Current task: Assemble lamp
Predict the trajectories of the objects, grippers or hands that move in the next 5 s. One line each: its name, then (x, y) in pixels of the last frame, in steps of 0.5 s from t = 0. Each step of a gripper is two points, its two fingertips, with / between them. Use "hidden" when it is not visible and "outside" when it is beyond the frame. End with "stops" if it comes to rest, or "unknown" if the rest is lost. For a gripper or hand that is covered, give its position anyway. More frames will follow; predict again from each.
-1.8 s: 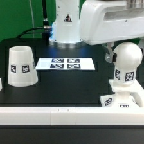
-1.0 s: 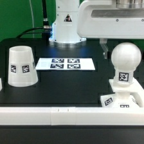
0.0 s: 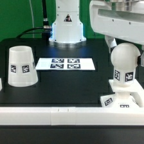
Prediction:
gripper: (116, 56)/(140, 63) (113, 56)/outside (112, 59)/outside (113, 62)/(141, 57) (122, 65)/(136, 56) (126, 66)/(129, 56) (126, 66)/(124, 57) (122, 65)/(127, 57) (115, 63)/(134, 58) (111, 61)/(137, 60) (110, 59)/(139, 61)

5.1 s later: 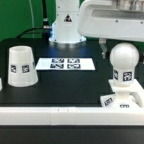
gripper: (111, 59)/(139, 62) (116, 58)/(139, 65) (117, 57)/(142, 65) (116, 59)/outside (113, 61)/outside (115, 63)/(142, 58) (120, 65)/(137, 57) (125, 66)/(131, 57) (130, 67)/(125, 57) (128, 66)/(125, 58) (122, 65)/(132, 59)

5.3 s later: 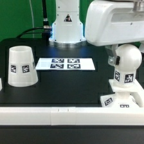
gripper: (118, 64)/(136, 60) (114, 63)/(139, 61) (111, 61)/(139, 63) (114, 59)/(139, 65) (117, 58)/(137, 66) (113, 58)/(143, 65) (111, 61)/outside (112, 63)/(143, 62) (118, 64)/(143, 60) (122, 66)/(135, 58) (130, 67)/(129, 57)

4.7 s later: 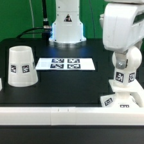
white lamp bulb: (126, 65) (126, 65) (126, 65) (126, 65) (125, 64) (126, 64) (122, 62) (118, 61) (116, 61) stops
white lamp base: (123, 99) (123, 99) (123, 99) (122, 99) (121, 98) (121, 98) (115, 97) (113, 97) stops
gripper: (124, 67)/(132, 58) (133, 67)/(127, 57) (133, 69)/(120, 58) (130, 67)/(121, 59) (121, 66)/(127, 59) (118, 65)/(133, 60) (110, 61)/(134, 59) (105, 60)/(135, 60) (102, 44)/(134, 44) (78, 30)/(108, 30) (71, 30)/(100, 29)

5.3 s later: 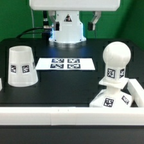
white conical lamp shade: (22, 67) (22, 67) (22, 67) (22, 67) (22, 67) (24, 67) (26, 67) (32, 60) (45, 45) (57, 31) (78, 21)
gripper: (59, 30)/(88, 30) (43, 32)/(70, 31) (26, 33)/(54, 32) (23, 40)/(49, 38) (24, 47)/(49, 45) (25, 53)/(49, 51) (34, 52)/(40, 52) (39, 51)/(40, 51) (63, 24)/(65, 23) (69, 15)/(71, 15) outside

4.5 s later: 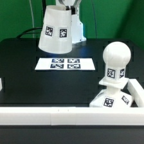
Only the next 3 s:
white conical lamp shade: (57, 31) (78, 21) (99, 15) (115, 25) (121, 40) (117, 55) (117, 67)
gripper: (69, 15)/(71, 15) outside outside (135, 0)/(137, 0) (135, 21)/(137, 20) (129, 30)/(131, 30) (116, 31)/(141, 26)

